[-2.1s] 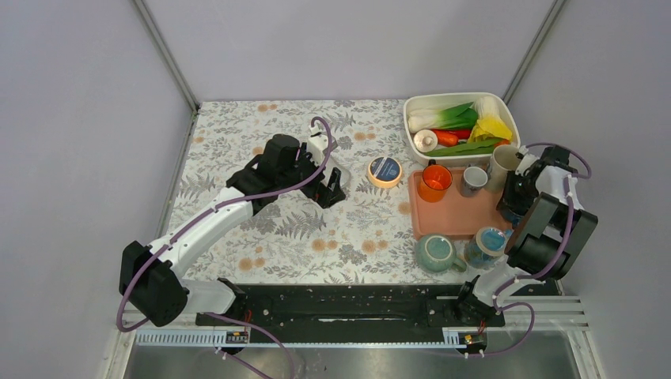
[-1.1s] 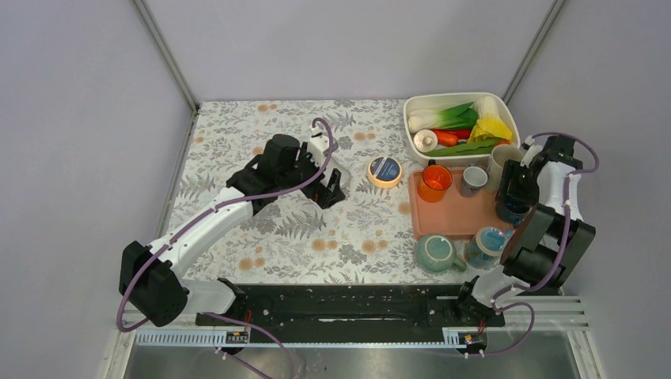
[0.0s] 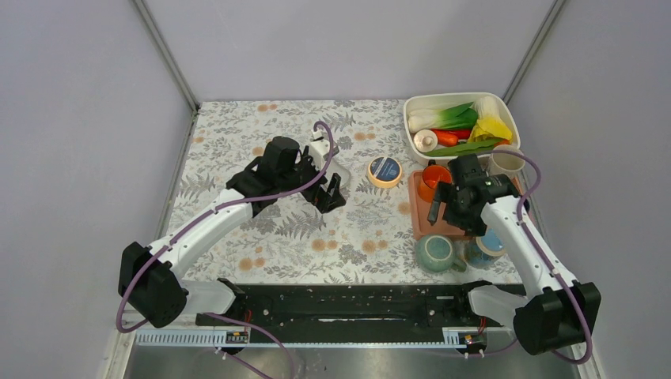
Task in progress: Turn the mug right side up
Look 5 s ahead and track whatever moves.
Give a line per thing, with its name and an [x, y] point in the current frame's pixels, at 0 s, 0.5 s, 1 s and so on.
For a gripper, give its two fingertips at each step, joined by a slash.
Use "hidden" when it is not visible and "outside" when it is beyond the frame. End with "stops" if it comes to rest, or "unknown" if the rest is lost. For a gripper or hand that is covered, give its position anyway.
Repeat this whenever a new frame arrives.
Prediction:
green mug: [437, 253] [423, 252] [364, 244] [342, 236] stops
light blue mug with yellow inside: [485, 247] [485, 247] [485, 247] [485, 247] [485, 247] [485, 247] [479, 246] [453, 247] [409, 245] [388, 240] [387, 240]
robot's right gripper: [433, 223]/[465, 232] [417, 241]/[447, 253] [355, 231]/[383, 236] [383, 193]/[414, 199] [468, 197]/[497, 218] [496, 222]/[518, 250] [485, 223]/[504, 247] [461, 228]/[475, 247] [413, 229]/[430, 241] [397, 216]/[422, 226] [404, 215]/[421, 232]

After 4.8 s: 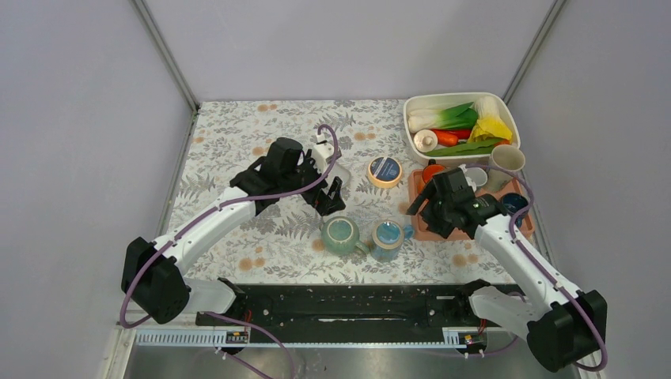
light blue mug with yellow inside: [388, 240] [386, 240] [385, 244] [383, 247] [383, 241] [385, 228] [381, 214] [381, 209] [375, 208] [359, 231] [358, 224]
robot's left gripper: [328, 186]/[345, 206] [328, 186]/[345, 206] [328, 187]/[345, 206] [332, 191]/[346, 209] [351, 204]/[362, 217] [362, 212]/[371, 219] [375, 217]/[375, 217] [376, 210]/[375, 210] [370, 215]/[371, 218] [348, 243]/[347, 246] [347, 236]/[345, 239]
robot's right gripper: [408, 211]/[428, 227] [392, 220]/[408, 236] [392, 225]/[397, 230] [378, 224]/[384, 225] [377, 225]/[382, 223] [380, 214]/[384, 211] [380, 202]/[384, 198] [383, 197]/[387, 194] [385, 209]/[409, 200] [399, 171]/[430, 171] [355, 205]/[382, 199]

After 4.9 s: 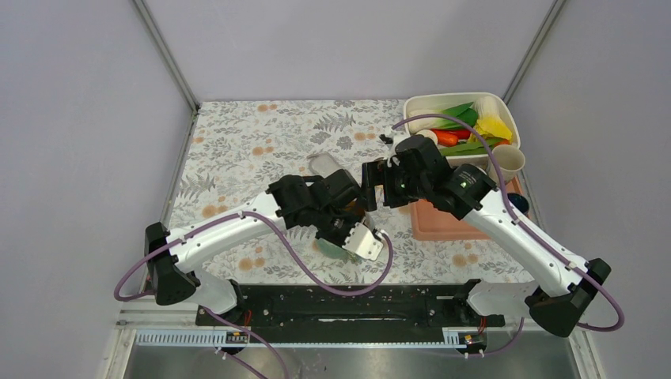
green mug: [335, 241] [335, 241] [335, 241] [335, 241] [335, 241] [335, 241] [335, 242] [335, 243] [330, 242] [328, 219] [332, 196]
light blue mug with yellow inside: [358, 225] [364, 218] [384, 212] [436, 215] [466, 213] [474, 208] [478, 207] stops
robot's left gripper: [348, 236]/[346, 239] [348, 235]/[346, 238] [368, 206]/[359, 232] [349, 183]/[348, 218] [337, 207]/[336, 239] [345, 227]/[339, 259] [354, 235]/[344, 265] [363, 249]/[348, 274] [357, 253]/[354, 259] [356, 223]/[356, 228] [342, 175]/[345, 177]
robot's right gripper: [357, 202]/[385, 196] [355, 211]/[377, 206] [388, 205]/[389, 205] [462, 208]/[463, 209] [487, 211]/[489, 212] [493, 210]/[494, 210] [492, 206]/[505, 210] [488, 186]/[519, 198] [467, 188]/[498, 197] [447, 190]/[479, 196] [359, 206]/[383, 202]

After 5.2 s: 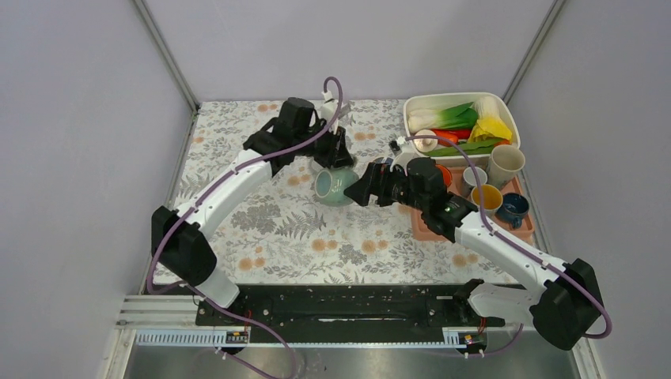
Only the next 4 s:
green mug: [335, 185] [344, 175] [372, 181] hidden hidden hidden [435, 211] stops
robot's left gripper: [349, 159]/[353, 162] [358, 149]/[361, 152] [348, 143]/[364, 158] [310, 150]/[331, 166] [300, 159]/[322, 175] [296, 157]/[318, 173] [290, 159]/[312, 175] [242, 166]/[272, 171] [225, 187]/[256, 189]
robot's right gripper: [345, 191]/[367, 188] [335, 193]/[347, 186] [353, 195]/[355, 194] [418, 228]/[419, 226] [436, 231]/[437, 229] [435, 231]/[435, 229] [431, 222]/[440, 193] [446, 198]/[480, 197] [460, 206]/[491, 216]

